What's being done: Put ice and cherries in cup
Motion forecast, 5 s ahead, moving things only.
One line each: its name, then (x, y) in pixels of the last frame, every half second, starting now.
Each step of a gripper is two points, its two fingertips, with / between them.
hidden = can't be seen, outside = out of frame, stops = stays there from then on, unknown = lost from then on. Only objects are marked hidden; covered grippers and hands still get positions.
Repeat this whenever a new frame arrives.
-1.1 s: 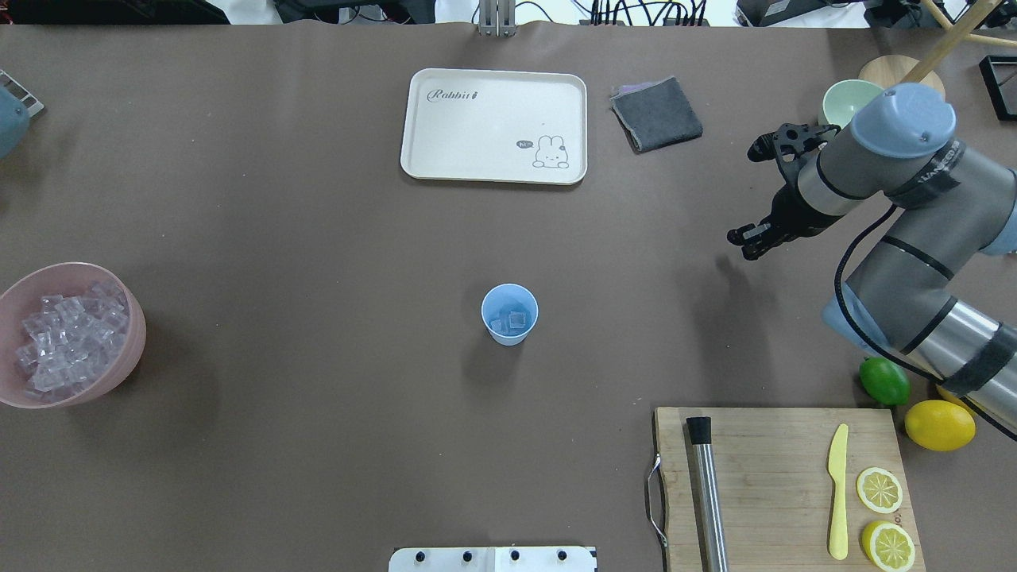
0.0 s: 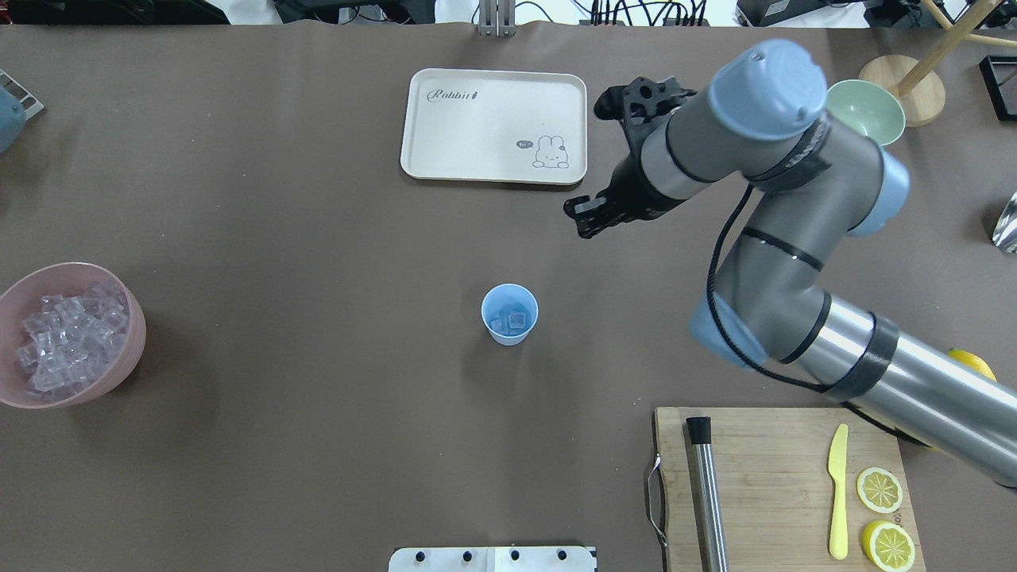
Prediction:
dark red cherries: (575, 213) (525, 262) (491, 299) (501, 302) (501, 310) (501, 319) stops
robot's left gripper: outside/(147, 13) outside/(132, 7) outside/(115, 6) outside/(110, 6) outside/(108, 5) outside/(33, 2) outside outside outside outside outside
robot's right gripper: (582, 231)/(589, 230) (515, 281)/(523, 279) (496, 318)/(504, 315) (505, 320)/(514, 317) (496, 317)/(539, 304) (543, 247)/(605, 237) (685, 186)/(743, 171) (829, 169)/(884, 147) (966, 181)/outside outside outside

